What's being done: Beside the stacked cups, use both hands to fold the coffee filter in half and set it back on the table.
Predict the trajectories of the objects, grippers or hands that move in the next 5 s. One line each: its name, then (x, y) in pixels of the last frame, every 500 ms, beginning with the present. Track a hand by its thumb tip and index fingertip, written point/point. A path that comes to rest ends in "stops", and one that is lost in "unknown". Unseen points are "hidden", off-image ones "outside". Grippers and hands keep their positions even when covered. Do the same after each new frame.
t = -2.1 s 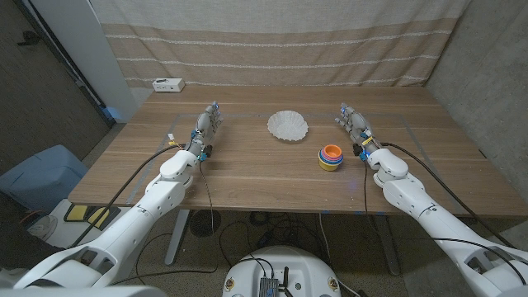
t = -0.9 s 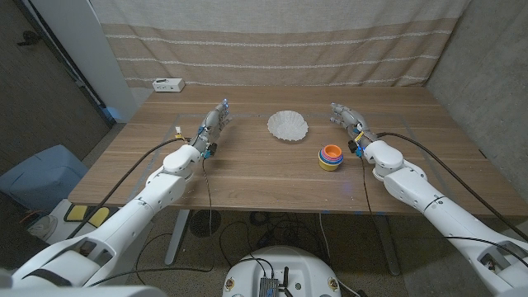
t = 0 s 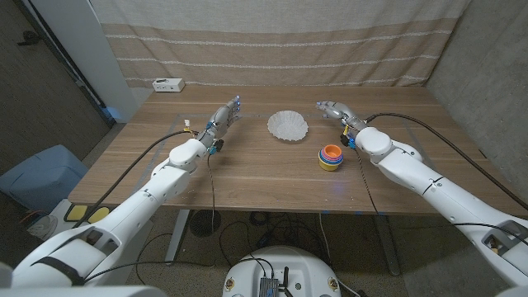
left robot hand: (236, 101)/(238, 97) (241, 101)/(244, 96) (243, 101)/(246, 96) (243, 101)/(247, 96) (243, 101)/(248, 96) (244, 101)/(248, 96) (245, 101)/(249, 96) (248, 103)/(252, 97) (254, 105)/(259, 101) (268, 108)/(273, 105) (283, 111)/(289, 107)
right robot hand: (323, 116)/(318, 103) (318, 114)/(311, 105) (312, 113)/(308, 107) (304, 116)/(303, 109) (299, 121)/(299, 111) (300, 125)/(301, 116) (301, 128)/(303, 120) (302, 131)/(304, 124) (303, 134)/(305, 126) stops

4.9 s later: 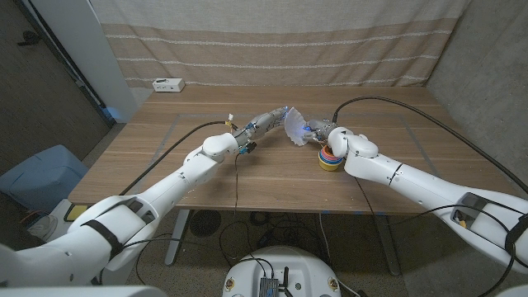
white paper coffee filter: (297, 126) (300, 127) (301, 128) (303, 129) (303, 128) (303, 127) (305, 128) (307, 129) (304, 128) stops
left robot hand: (281, 111)/(287, 107) (290, 111)/(295, 107) (292, 113)/(297, 108) (295, 115)/(300, 113) (298, 117)/(302, 116) (300, 117)/(303, 119) (304, 118)/(309, 118) (310, 123)/(315, 122) (308, 127)/(314, 123) (308, 124)/(313, 119) (310, 119)/(313, 111)
right robot hand: (303, 136)/(305, 127) (302, 135)/(304, 128) (304, 136)/(307, 127) (305, 135)/(310, 124) (310, 130)/(313, 118) (316, 119)/(318, 109) (320, 114)/(319, 103) (319, 109)/(319, 99) stops

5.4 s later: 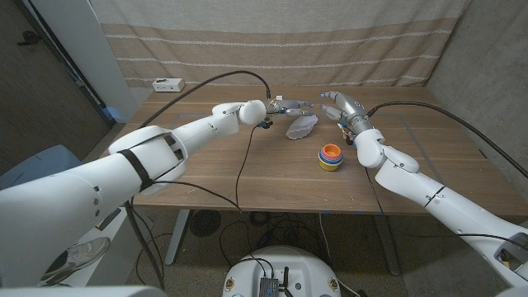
white paper coffee filter: (302, 127) (301, 127) (300, 128) (298, 129) (296, 129) (295, 130) (295, 130) (295, 130) (293, 130) (288, 133) (288, 133)
left robot hand: (312, 114)/(313, 105) (307, 125)/(314, 118) (304, 132)/(309, 124) (304, 128)/(311, 120) (304, 124)/(313, 117) (303, 122)/(313, 116) (302, 122)/(309, 118) (300, 125)/(306, 122) (295, 134)/(302, 130) (290, 140)/(296, 136) (291, 139)/(297, 135)

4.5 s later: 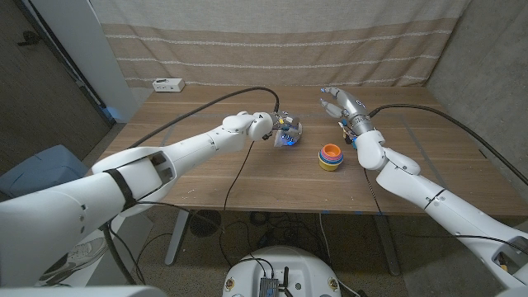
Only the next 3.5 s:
left robot hand: (290, 140)/(296, 136) (291, 139)/(297, 135) (295, 133)/(301, 129) (301, 117)/(303, 120) (301, 106)/(303, 103) (290, 99)/(293, 93) (276, 92)/(280, 83) (263, 85)/(266, 74)

